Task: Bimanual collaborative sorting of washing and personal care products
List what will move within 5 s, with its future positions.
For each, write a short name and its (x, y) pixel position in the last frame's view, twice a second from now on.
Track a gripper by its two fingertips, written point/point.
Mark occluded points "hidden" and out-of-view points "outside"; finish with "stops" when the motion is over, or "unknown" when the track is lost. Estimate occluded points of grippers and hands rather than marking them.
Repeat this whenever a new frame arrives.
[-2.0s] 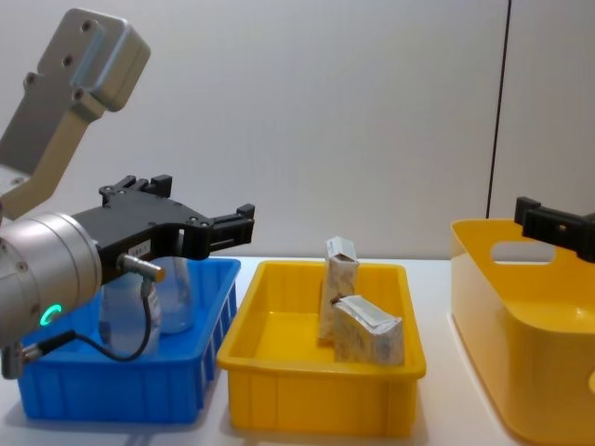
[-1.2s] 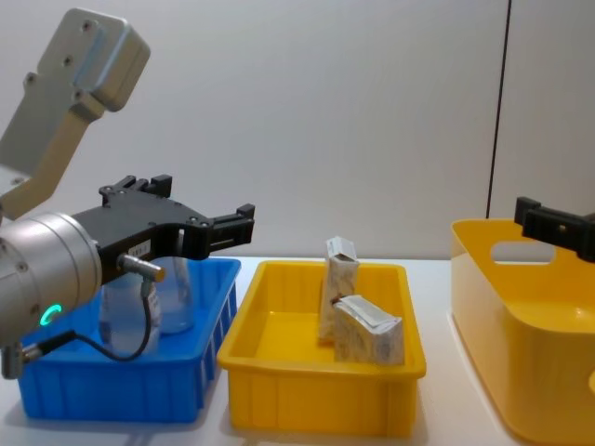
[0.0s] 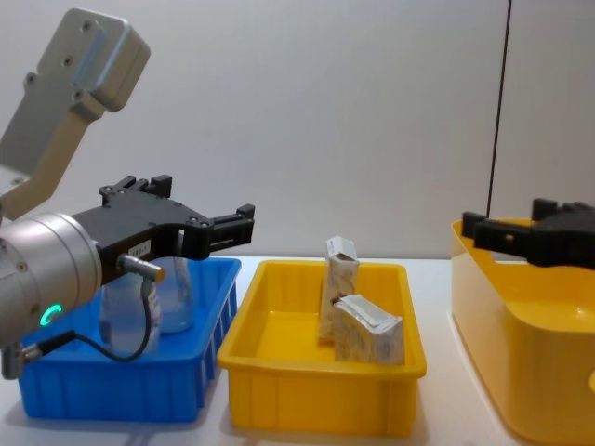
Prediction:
white patterned carton: (368, 344) (368, 344) (368, 344) (368, 344) (368, 344) (368, 344) (376, 315) (395, 245) (482, 177) (589, 186) hidden
right gripper: (468, 225)/(538, 210) (396, 237)/(461, 226) (346, 254)/(399, 250) (320, 287)/(365, 275) (320, 321)/(366, 302) (335, 321)/(354, 308) (347, 281)/(365, 269) (376, 203)/(393, 193) (465, 134)/(483, 127) (593, 130)/(593, 125) outside

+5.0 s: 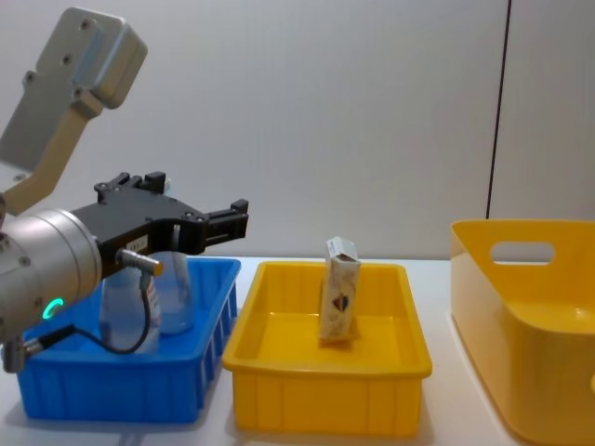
blue and white tube: (130, 293) (130, 293) (130, 293) (130, 293) (130, 293) (135, 291) (136, 282) (151, 234) (192, 183) (265, 139) (328, 107)
left gripper: (159, 181)/(242, 210) (128, 189)/(212, 211) (94, 218)/(179, 230) (82, 242)/(167, 252) (102, 257)/(169, 261) (125, 262)/(161, 265) (124, 250)/(158, 253) (137, 195)/(172, 198) (173, 144)/(210, 147) (247, 103)/(282, 102) (310, 69)/(347, 66)

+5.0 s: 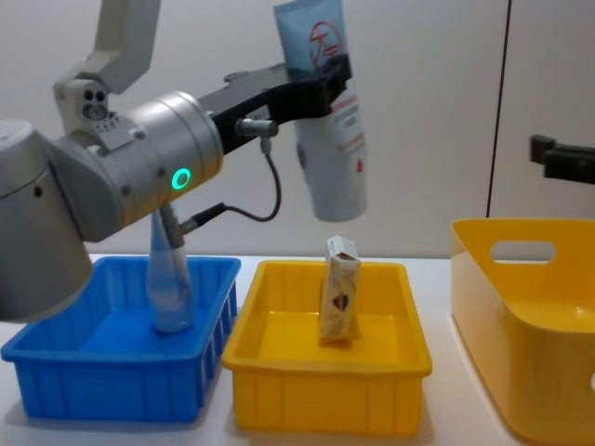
blue and white tube: (326, 108) (357, 94) (385, 82) (396, 77) (401, 76) (405, 76) (412, 79) (419, 82) (462, 78) (555, 82) (580, 298)
left gripper: (308, 71)/(345, 67) (340, 53)/(377, 48) (370, 38)/(406, 32) (382, 32)/(418, 26) (386, 30)/(423, 25) (385, 29)/(428, 24) (381, 26)/(437, 25) (376, 23)/(446, 25) (363, 22)/(456, 25) stops
right gripper: (536, 149)/(593, 125) (479, 147)/(540, 120) (429, 145)/(493, 116) (418, 144)/(481, 115) (410, 145)/(472, 116) (405, 144)/(461, 117) (410, 136)/(455, 116) (415, 128)/(449, 115) (456, 120)/(484, 110) (546, 124)/(576, 113) outside

